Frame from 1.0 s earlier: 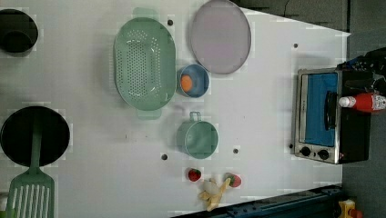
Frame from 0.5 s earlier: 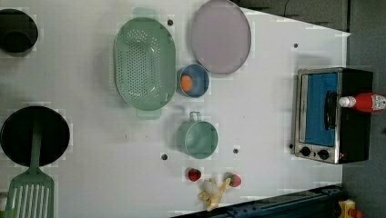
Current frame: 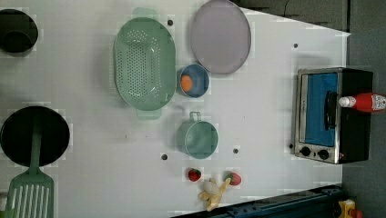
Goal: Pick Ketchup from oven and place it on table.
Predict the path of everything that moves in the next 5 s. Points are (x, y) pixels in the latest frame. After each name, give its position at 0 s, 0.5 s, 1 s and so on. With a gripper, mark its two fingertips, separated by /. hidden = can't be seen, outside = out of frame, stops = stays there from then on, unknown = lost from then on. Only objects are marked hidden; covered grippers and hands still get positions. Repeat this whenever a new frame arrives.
red ketchup bottle: (366, 102) (366, 102) (366, 102) (367, 103) (368, 104) (373, 106) (383, 108) (384, 102) (359, 98) (316, 101) (282, 105)
black robot gripper: outside (382, 86)/(384, 123) (377, 88)/(377, 122) (373, 91)/(373, 118) (373, 94)/(371, 117) outside outside outside outside (311, 87)/(326, 110) (279, 93)/(292, 114)

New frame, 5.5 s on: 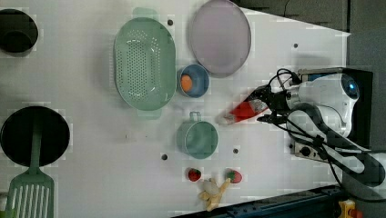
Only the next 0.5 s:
black robot gripper: (246, 99)/(258, 119) (280, 84)/(304, 113)

